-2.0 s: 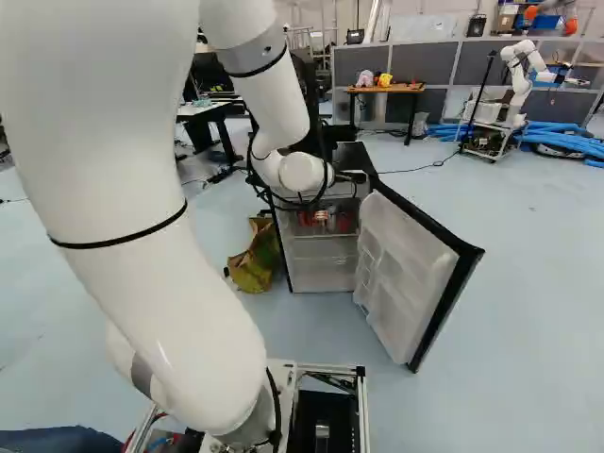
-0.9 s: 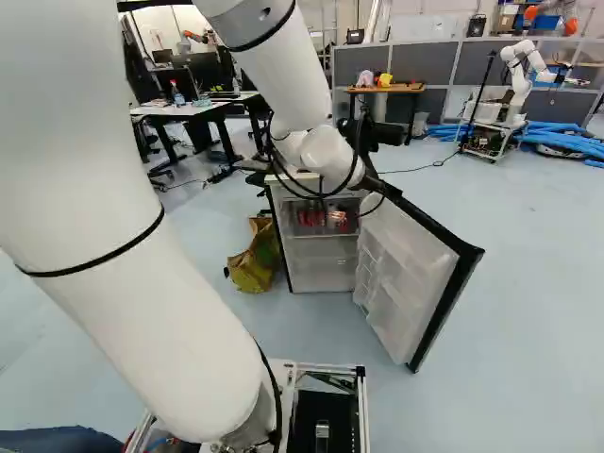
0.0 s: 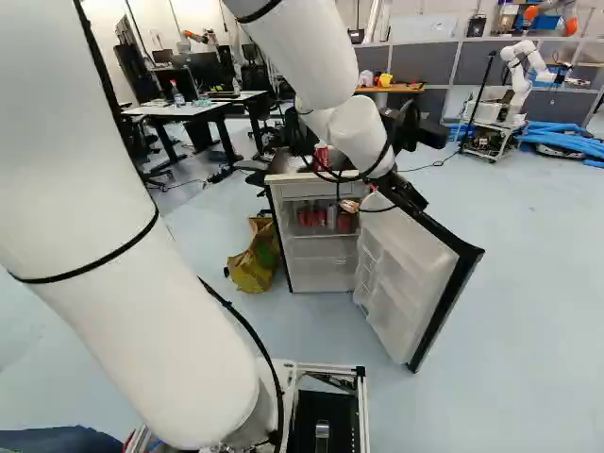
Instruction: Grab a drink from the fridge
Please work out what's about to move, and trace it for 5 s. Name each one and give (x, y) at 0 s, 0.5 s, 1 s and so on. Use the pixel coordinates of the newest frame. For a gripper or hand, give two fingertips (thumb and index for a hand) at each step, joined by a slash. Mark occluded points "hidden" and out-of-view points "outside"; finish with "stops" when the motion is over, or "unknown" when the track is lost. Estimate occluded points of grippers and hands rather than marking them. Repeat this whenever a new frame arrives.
robot gripper: (415, 210)/(371, 187) (426, 220)/(385, 191) (444, 224)/(404, 191) (461, 222)/(421, 190) (472, 221)/(433, 189) (473, 224)/(435, 192) (464, 234)/(428, 202) (461, 237)/(425, 205) (459, 237)/(423, 205) (455, 238)/(418, 205) (448, 243)/(409, 207)

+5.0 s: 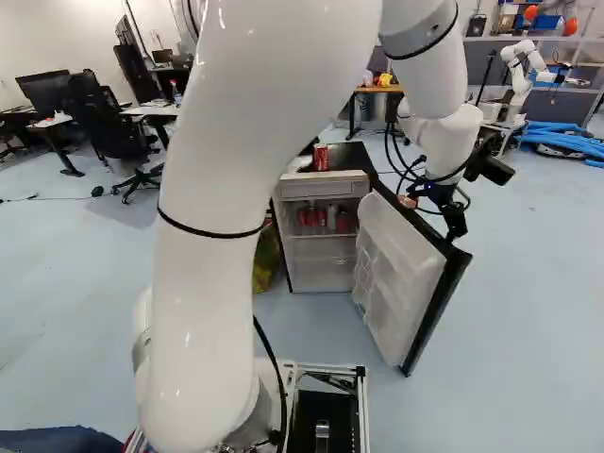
black mini fridge door: (406, 275) (394, 277) (375, 276) (355, 275) (342, 273) (332, 270) (329, 266) (326, 261) (325, 256) (323, 253) (322, 250)
robot gripper: (448, 243)/(410, 207) (438, 245)/(400, 209) (427, 249)/(388, 212) (414, 252)/(376, 215) (397, 254)/(359, 218) (380, 253)/(343, 221) (361, 254)/(327, 222) (343, 251)/(309, 223) (329, 246)/(293, 223) (321, 239)/(284, 221) (321, 231)/(281, 218)

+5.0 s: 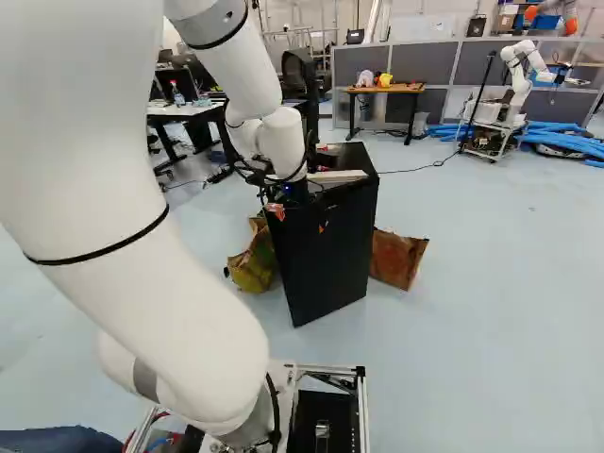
black mini fridge door: (322, 250) (322, 248) (321, 246) (321, 243) (321, 240) (322, 237) stops
robot gripper: (321, 230)/(281, 218) (324, 222)/(283, 216) (328, 214)/(286, 214) (329, 206)/(289, 209) (329, 201)/(289, 204) (328, 195)/(290, 200) (328, 192)/(291, 197) (328, 192)/(291, 196) (328, 194)/(290, 198) (327, 192)/(288, 195) (327, 183)/(287, 184)
human hand on the left: outside outside outside outside outside (570, 111)/(562, 116) (529, 104)/(521, 109) (482, 99)/(475, 104) (439, 98)/(433, 103) (417, 99)/(410, 104) (411, 98)/(404, 103)
human hand on the right: outside outside outside outside outside (579, 111)/(570, 119) (534, 105)/(525, 113) (484, 100)/(476, 107) (439, 99)/(431, 106) (414, 101)/(406, 107) (407, 100)/(400, 107)

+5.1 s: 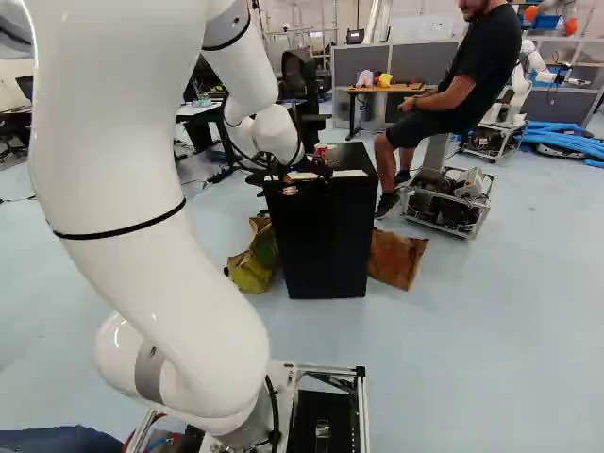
robot gripper: (327, 181)/(287, 182) (330, 164)/(293, 164) (333, 153)/(297, 154) (333, 150)/(299, 151) (334, 153)/(301, 154) (335, 156)/(302, 157) (336, 157)/(304, 158) (336, 157)/(306, 158) (334, 157)/(308, 158) (329, 157)/(312, 158) (328, 152)/(312, 153)
human hand on the left: (411, 98)/(403, 103) (413, 98)/(406, 103) (415, 94)/(411, 99) (416, 90)/(409, 95) (415, 91)/(408, 96) (417, 90)/(410, 94) stops
human hand on the right: (406, 100)/(399, 107) (407, 103)/(399, 111) (424, 121)/(418, 131) (413, 92)/(406, 97) stops

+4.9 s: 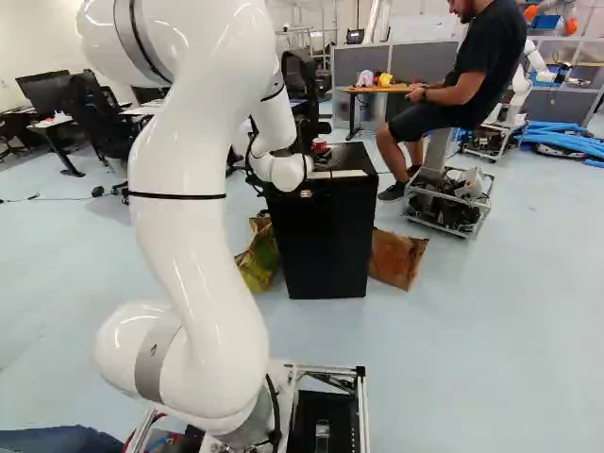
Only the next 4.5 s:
red soda can: (320, 153) (319, 146) (318, 146) (311, 149) (303, 156) (292, 170) (283, 186) (278, 197) stops
robot gripper: (328, 153)/(312, 154) (327, 147)/(311, 148) (327, 147)/(310, 148) (321, 151)/(303, 152) (312, 158)/(294, 159) (301, 172)/(282, 173) (292, 189)/(273, 189) (288, 199)/(268, 200) stops
human hand on the left: (414, 87)/(408, 91) (411, 88)/(405, 93) (412, 87)/(406, 92) (416, 83)/(410, 88) (426, 73)/(420, 78) (437, 59)/(431, 64) (438, 52)/(432, 57) (435, 51)/(429, 57) (432, 54)/(427, 60) (432, 59)/(427, 64)
human hand on the right: (412, 90)/(406, 96) (408, 93)/(400, 98) (409, 92)/(401, 97) (412, 87)/(406, 92) (420, 77)/(414, 82) (428, 62)/(422, 69) (428, 55)/(422, 63) (428, 54)/(421, 62) (429, 55)/(421, 64) (431, 59)/(425, 66)

